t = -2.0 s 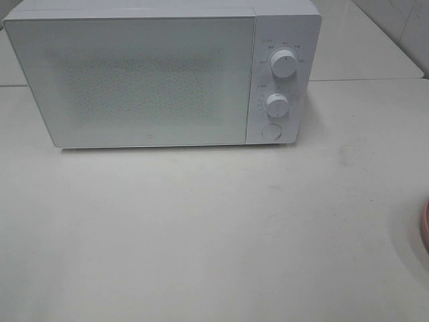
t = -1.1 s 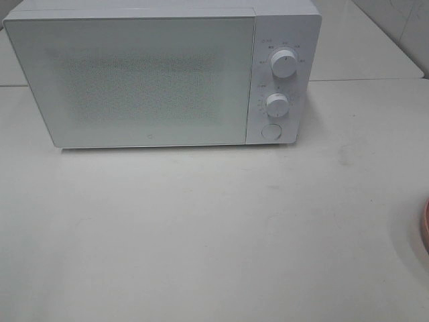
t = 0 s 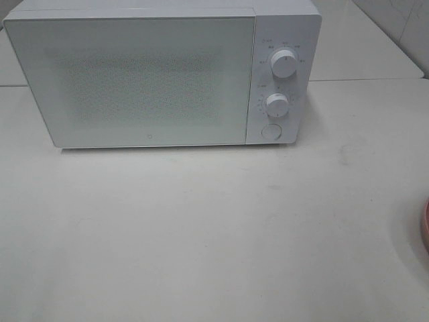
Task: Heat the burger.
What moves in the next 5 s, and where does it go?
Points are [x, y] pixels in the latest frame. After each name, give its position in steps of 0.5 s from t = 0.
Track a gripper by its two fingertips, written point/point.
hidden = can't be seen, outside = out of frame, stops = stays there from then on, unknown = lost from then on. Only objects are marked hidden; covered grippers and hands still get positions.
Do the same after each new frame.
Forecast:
black robot gripper: outside outside outside outside [331, 109]/[337, 107] [306, 121]/[312, 120] [293, 143]/[299, 143] [300, 142]/[304, 145] [310, 143]/[312, 148] [301, 144]/[302, 149] [292, 146]/[293, 151]

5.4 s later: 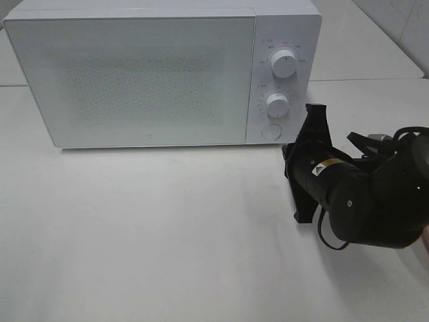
white microwave door: [137, 80] [137, 80] [137, 80] [136, 83] [134, 97] [124, 114] [88, 144] [68, 161] stops
black robot gripper: [284, 147]/[286, 152] [279, 141]/[280, 145] [274, 134]/[275, 139] [270, 129]/[271, 133] [269, 129]/[269, 133] [268, 128]/[268, 132] [268, 128]/[269, 132] [267, 132]/[268, 136] [269, 143]/[271, 147] [267, 169]/[269, 173] [285, 195]/[290, 198]

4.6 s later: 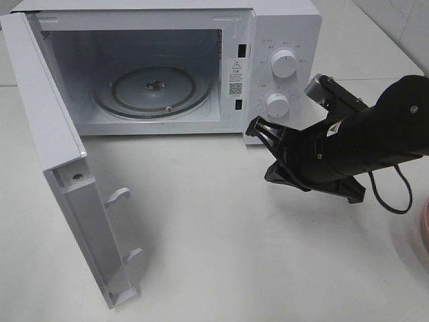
black robot gripper: [266, 174]/[269, 178] [290, 200]/[295, 203] [291, 221]/[297, 225] [357, 235]/[364, 240] [375, 242]/[386, 238] [393, 248]/[409, 236] [405, 254]/[426, 233] [398, 258]/[424, 235] [426, 260]/[428, 240] outside outside

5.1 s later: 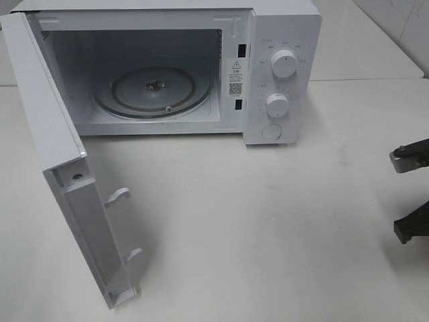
pink plate: hidden hidden hidden [416, 174] [380, 175] [339, 165] [294, 164] [273, 164] [259, 159] [246, 151] [220, 134]
burger: hidden hidden hidden [418, 140] [377, 137] [324, 129] [266, 134] [244, 139] [230, 135] [220, 127] [197, 111]
black robot gripper: outside outside outside [420, 196]/[417, 182] [387, 193]/[385, 180] [359, 182]/[359, 170] [328, 179]/[330, 167] [315, 180]/[317, 168] [306, 176]/[309, 164] [294, 166]/[296, 154] [266, 147]/[268, 136]

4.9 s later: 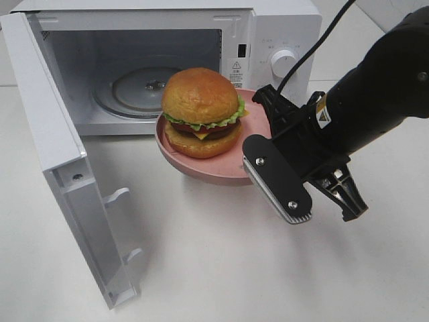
pink plate: [226, 136] [198, 126] [173, 116] [160, 108] [154, 98] [153, 87] [149, 81] [152, 84] stops
burger: [202, 113] [177, 104] [155, 96] [141, 88] [137, 78] [136, 68] [132, 62] [134, 65] [136, 67] stops
black robot gripper: [272, 149]/[275, 138] [241, 137]/[243, 127] [212, 126]/[214, 116] [194, 117]/[196, 107] [183, 107]/[184, 98] [177, 96]/[178, 87] [170, 89]/[171, 81] [170, 92]/[171, 84] [174, 101]/[172, 80] [184, 112]/[178, 76] [204, 134]/[198, 83]

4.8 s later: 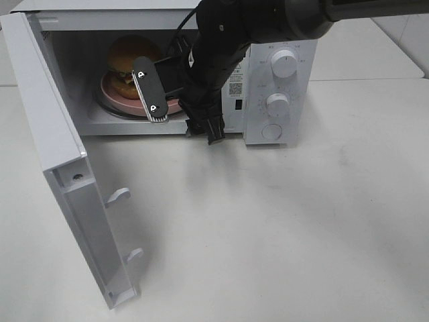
black robot gripper: [192, 127]/[184, 79] [222, 145]/[219, 88] [251, 163]/[253, 97] [290, 185]/[301, 115] [344, 216]/[371, 148] outside outside outside outside outside outside

